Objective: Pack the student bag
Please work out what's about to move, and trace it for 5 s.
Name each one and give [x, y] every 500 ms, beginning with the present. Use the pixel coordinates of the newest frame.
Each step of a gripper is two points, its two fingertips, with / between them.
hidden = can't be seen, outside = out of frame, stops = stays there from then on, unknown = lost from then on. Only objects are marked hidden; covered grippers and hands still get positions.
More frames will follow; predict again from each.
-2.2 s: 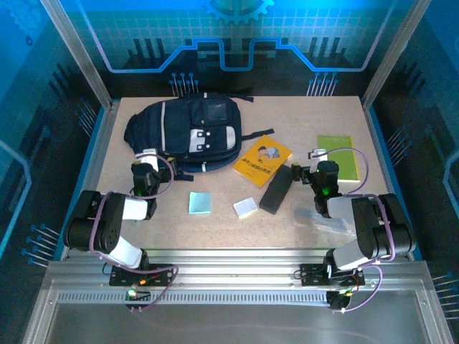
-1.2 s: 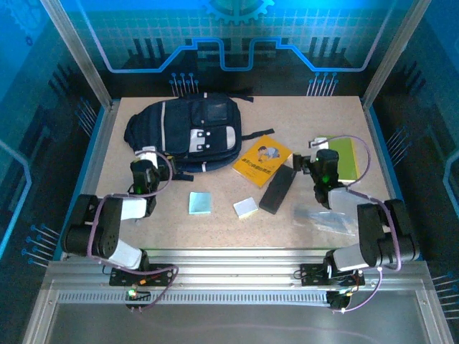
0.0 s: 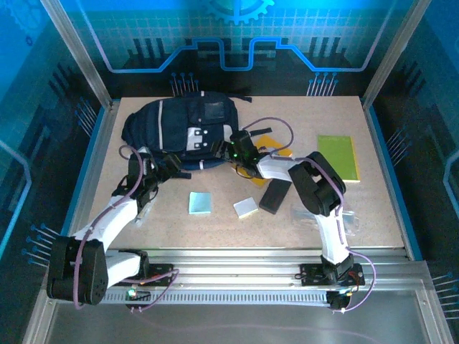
navy blue backpack: [182, 131] [179, 129] [193, 131] [214, 135] [229, 138] [225, 136] [221, 133] [220, 133] [219, 133] [220, 133] [223, 131]
robot's left gripper: [156, 174]/[174, 161] [152, 179]/[171, 165] [154, 179]/[173, 165] [172, 182]/[191, 170] [181, 175]/[200, 163] [201, 176]/[222, 175] [224, 176]/[243, 179] [226, 166]/[238, 168] [232, 160]/[233, 160] [224, 167]/[224, 167] [210, 176]/[210, 176]
robot's right gripper: [216, 147]/[234, 154] [225, 147]/[226, 147] [254, 122]/[255, 122] [279, 139]/[291, 148] [261, 162]/[271, 171] [258, 157]/[258, 157] [251, 142]/[251, 143] [249, 144]/[250, 145] [249, 146]/[249, 147] [252, 144]/[252, 145] [259, 144]/[259, 144]

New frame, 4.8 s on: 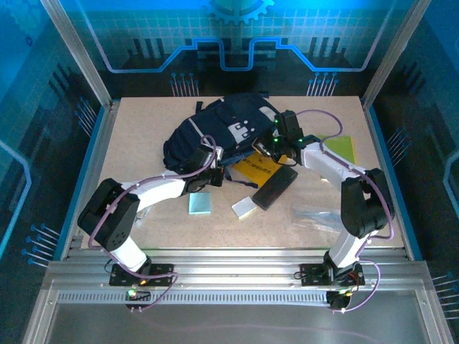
navy blue backpack: [222, 133] [225, 132] [231, 134] [239, 134] [244, 135] [246, 133] [235, 132] [234, 137] stops
robot's left gripper: [220, 173]/[220, 173] [202, 177]/[202, 177] [217, 174]/[218, 174] [235, 172]/[236, 172] [229, 175]/[229, 175] [204, 163]/[205, 163] [214, 165]/[214, 165] [234, 170]/[235, 170] [233, 173]/[233, 173] [209, 173]/[210, 173] [215, 165]/[224, 166]
robot's right gripper: [255, 146]/[255, 146] [262, 144]/[262, 145] [256, 145]/[268, 160] [249, 158]/[258, 174] [249, 164]/[249, 164] [257, 162]/[257, 162] [256, 146]/[257, 146] [267, 141]/[280, 152] [250, 160]/[262, 172] [260, 164]/[260, 164] [259, 162]/[260, 163]

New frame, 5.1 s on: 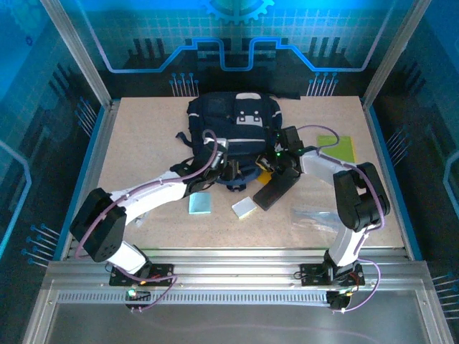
navy blue backpack: [235, 136] [232, 134] [232, 134] [232, 134] [230, 135] [221, 138] [212, 140] [208, 139] [212, 136] [218, 134] [210, 134]
robot's left gripper: [223, 165]/[233, 166] [225, 178]/[236, 178] [228, 177]/[228, 177] [217, 171]/[217, 171] [213, 172]/[214, 172] [227, 185]/[228, 185] [236, 180]/[237, 180] [218, 180]/[218, 180] [194, 174]/[195, 174] [155, 164]/[155, 164] [165, 170]/[182, 165]
robot's right gripper: [258, 163]/[259, 163] [251, 164]/[251, 164] [249, 164]/[249, 164] [251, 159]/[252, 160] [255, 157]/[256, 157] [259, 140]/[273, 151] [247, 164]/[256, 174] [247, 165]/[248, 165] [253, 156]/[254, 156] [263, 152]/[263, 152] [243, 155]/[243, 156]

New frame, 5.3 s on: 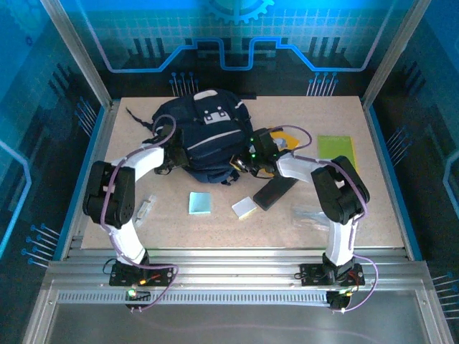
navy blue backpack: [204, 134] [205, 135] [205, 135] [204, 136] [203, 136] [202, 136] [199, 135] stops
yellow book: [273, 152] [273, 152] [272, 152] [271, 151] [267, 149] [265, 148] [263, 147] [262, 148] [263, 152] [262, 150] [261, 140]
robot's left gripper: [163, 167]/[180, 161] [158, 151]/[180, 144] [238, 158]/[259, 155] [256, 157]/[274, 154] [252, 160]/[263, 158] [251, 161]/[262, 159] [248, 160]/[265, 156] [242, 156]/[261, 147] [246, 155]/[261, 145] [249, 150]/[250, 149] [245, 133]/[247, 132]
robot's right gripper: [231, 163]/[232, 163] [259, 148]/[271, 154] [282, 153]/[292, 158] [279, 154]/[286, 158] [276, 146]/[280, 149] [275, 148]/[278, 151] [275, 149]/[275, 149] [278, 141]/[278, 141] [277, 150]/[277, 150] [280, 153]/[280, 154] [274, 136]/[287, 150]

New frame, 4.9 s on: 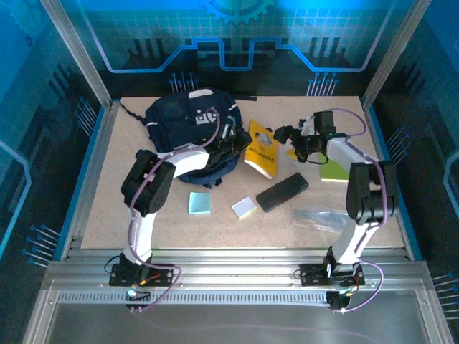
navy blue backpack: [196, 135] [196, 135] [196, 135] [196, 135] [196, 135] [196, 135] [196, 135] [195, 135] [202, 136] [208, 136] [209, 135]
yellow book: [262, 148] [247, 132] [237, 131] [235, 131] [249, 135] [267, 139] [284, 143] [285, 143] [281, 142] [246, 139] hidden
robot's left gripper: [248, 140]/[250, 139] [232, 124]/[233, 122] [224, 132]/[225, 130] [221, 133]/[222, 131] [214, 135]/[225, 128] [211, 128]/[227, 132] [202, 147]/[216, 155] [207, 154]/[208, 154] [219, 121]/[220, 121] [219, 115]/[220, 114] [223, 111]/[223, 111]
robot's right gripper: [273, 139]/[286, 152] [249, 147]/[260, 165] [232, 141]/[236, 162] [238, 140]/[238, 144] [257, 141]/[258, 144] [281, 148]/[283, 150] [287, 152]/[288, 154] [287, 153]/[289, 155] [289, 151]/[292, 153] [249, 150]/[251, 151] [213, 141]/[214, 143]

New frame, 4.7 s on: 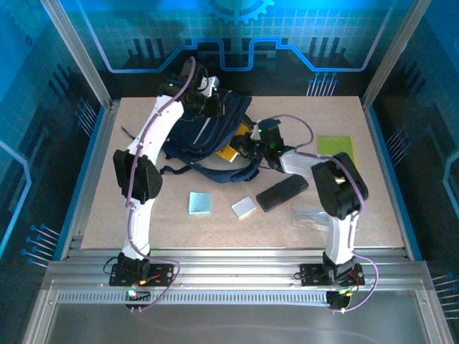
navy blue backpack: [209, 135] [209, 135] [209, 135] [192, 136] stops
green notebook: [338, 158] [338, 158] [338, 158] [338, 158] [338, 158] [335, 157] [334, 157] [334, 157] [320, 150] [298, 138] [296, 135]
robot's left gripper: [221, 112]/[222, 112] [221, 110]/[222, 110] [219, 113]/[220, 113] [206, 128]/[216, 126] [228, 138]/[251, 137] [243, 140]/[264, 137] [252, 148]/[271, 145] [255, 146]/[275, 143] [257, 147]/[277, 144] [265, 151]/[282, 149] [267, 148]/[284, 146]
robot's right gripper: [229, 143]/[230, 145] [211, 138]/[213, 142] [246, 128]/[261, 136] [319, 141]/[339, 151] [339, 152]/[358, 164] [325, 154]/[340, 164] [288, 151]/[303, 157] [327, 149]/[347, 158] [329, 154]/[346, 163] [293, 149]/[308, 153] [296, 145]/[315, 153]

